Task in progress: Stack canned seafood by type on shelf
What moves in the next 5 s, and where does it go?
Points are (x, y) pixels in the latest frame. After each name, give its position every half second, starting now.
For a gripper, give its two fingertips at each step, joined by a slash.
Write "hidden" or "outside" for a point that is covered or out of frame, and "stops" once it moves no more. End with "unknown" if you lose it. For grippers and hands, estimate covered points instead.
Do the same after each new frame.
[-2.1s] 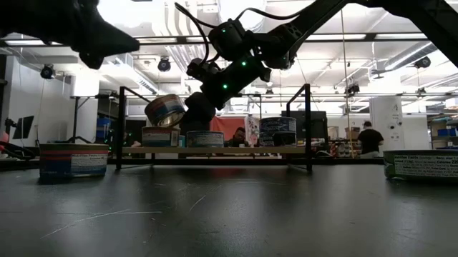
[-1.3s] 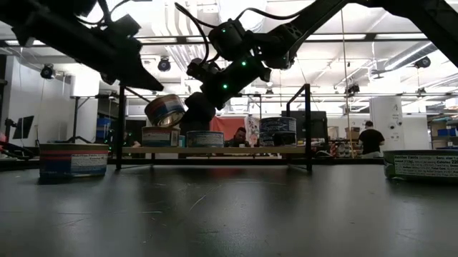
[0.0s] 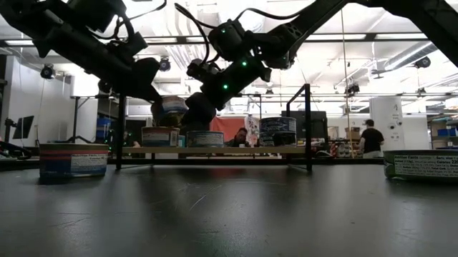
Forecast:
pink and blue seafood can: (170, 111) (167, 111) (167, 112) (166, 112) (166, 114) (167, 115) (167, 115) (164, 114) (164, 118) stops
left gripper: (162, 102)/(160, 100) (160, 91)/(158, 90) (169, 91)/(167, 90) (173, 93)/(171, 91) (170, 97)/(168, 96) (165, 104)/(162, 102) (166, 101)/(164, 99) (166, 94)/(164, 93) (164, 73)/(162, 71) (163, 69)/(161, 67) (162, 69)/(160, 67)
right gripper: (175, 119)/(180, 126) (177, 119)/(180, 122) (177, 119)/(180, 122) (177, 119)/(180, 122) (177, 120)/(180, 123) (179, 122)/(181, 125) (179, 122)/(181, 125) (177, 120)/(179, 123) (175, 118)/(177, 120) (173, 114)/(176, 117) (172, 112)/(174, 114)

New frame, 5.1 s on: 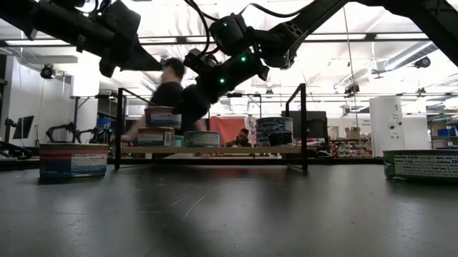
green seafood can: (429, 166) (429, 166) (429, 166) (429, 166) (429, 166) (429, 166) (429, 166) (429, 166) (429, 166) (429, 166) (413, 166)
left gripper: (162, 69)/(160, 67) (161, 63)/(159, 61) (159, 57)/(157, 54) (157, 51)/(155, 48) (149, 38)/(148, 35) (150, 34)/(149, 32) (151, 37)/(149, 34) (150, 46)/(149, 43) (139, 58)/(136, 56) (134, 57)/(132, 55) (146, 54)/(144, 52)
right gripper: (172, 111)/(174, 114) (179, 104)/(182, 106) (187, 96)/(190, 99) (195, 88)/(198, 91) (242, 62)/(247, 67) (281, 72)/(286, 78) (305, 101)/(309, 104) (305, 101)/(309, 104) (325, 89)/(330, 92) (380, 87)/(387, 90) (393, 104)/(401, 106)

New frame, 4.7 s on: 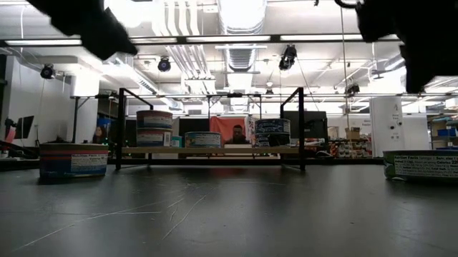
green seafood can: (429, 166) (401, 166) (373, 167) (321, 168) (303, 168) (303, 168) (303, 168) (304, 168) (305, 168) (304, 167) (300, 162)
left gripper: (137, 53)/(135, 51) (153, 55)/(151, 52) (169, 58)/(168, 54) (183, 71)/(182, 67) (211, 83)/(211, 79) (262, 118)/(262, 114) (272, 137)/(271, 133) (270, 151)/(269, 147) (273, 154)/(273, 150) (281, 146)/(280, 143) (278, 148)/(278, 144)
right gripper: (407, 91)/(415, 93) (383, 113)/(391, 116) (359, 136)/(367, 138) (305, 137)/(311, 141) (293, 110)/(299, 115) (297, 110)/(302, 115) (308, 114)/(313, 118) (317, 118)/(323, 121) (321, 119)/(327, 124) (327, 122)/(334, 126) (325, 115)/(336, 127)

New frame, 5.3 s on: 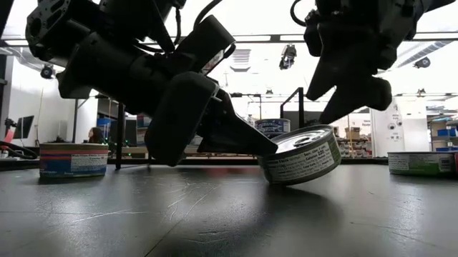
green seafood can: (299, 156) (300, 156) (273, 143) (267, 143) (268, 143) (267, 143) (269, 140) (276, 106) (249, 44) (230, 41) (229, 82)
left gripper: (276, 151)/(276, 146) (276, 151)/(276, 146) (264, 180)/(264, 175) (266, 176)/(266, 171) (264, 176)/(265, 171) (264, 176)/(265, 171) (264, 171)/(265, 167) (238, 117)/(238, 113) (182, 35)/(182, 32) (158, 4)/(156, 1) (155, 11)/(154, 7)
right gripper: (309, 99)/(323, 123) (308, 136)/(336, 153) (301, 138)/(312, 156) (306, 144)/(309, 151) (306, 139)/(310, 145) (286, 124)/(302, 131) (277, 133)/(295, 134) (280, 105)/(296, 103) (253, 41)/(267, 42) (233, 38)/(245, 41) (231, 78)/(241, 79)

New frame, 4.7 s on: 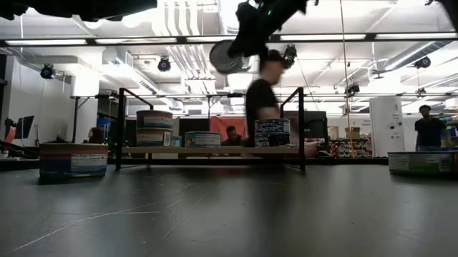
green seafood can: (227, 57) (230, 98) (229, 113) (229, 125) (230, 131) (229, 137) (228, 141) (228, 141) (227, 141) (222, 141) hidden
left gripper: (157, 6)/(155, 2) (154, 15)/(152, 11) (153, 19)/(152, 15) (153, 22)/(152, 18) stops
right gripper: (229, 54)/(240, 56) (232, 94)/(241, 94) (230, 109)/(240, 111) (228, 120)/(240, 124) (226, 127)/(240, 131) (229, 130)/(242, 136) (231, 128)/(240, 136) (223, 118)/(228, 121) (224, 122)/(227, 123) (226, 132)/(228, 132) (218, 136)/(221, 136)

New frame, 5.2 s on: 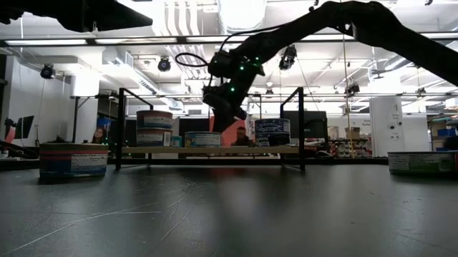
left gripper: (152, 23)/(151, 19) (152, 23)/(151, 19) (151, 28)/(149, 25) (149, 34)/(147, 30) (140, 49)/(139, 45) (122, 78)/(121, 74) (110, 101)/(108, 98) (118, 106)/(116, 103) (127, 110)/(124, 108) (145, 97)/(144, 95) (159, 81)/(160, 76)
right gripper: (213, 136)/(216, 136) (209, 124)/(212, 125) (226, 99)/(229, 101) (244, 74)/(246, 77) (255, 62)/(258, 66) (258, 68)/(261, 73) (270, 78)/(273, 82) (322, 98)/(326, 101) (373, 118)/(379, 120) (406, 131)/(413, 132) (402, 131)/(409, 132)

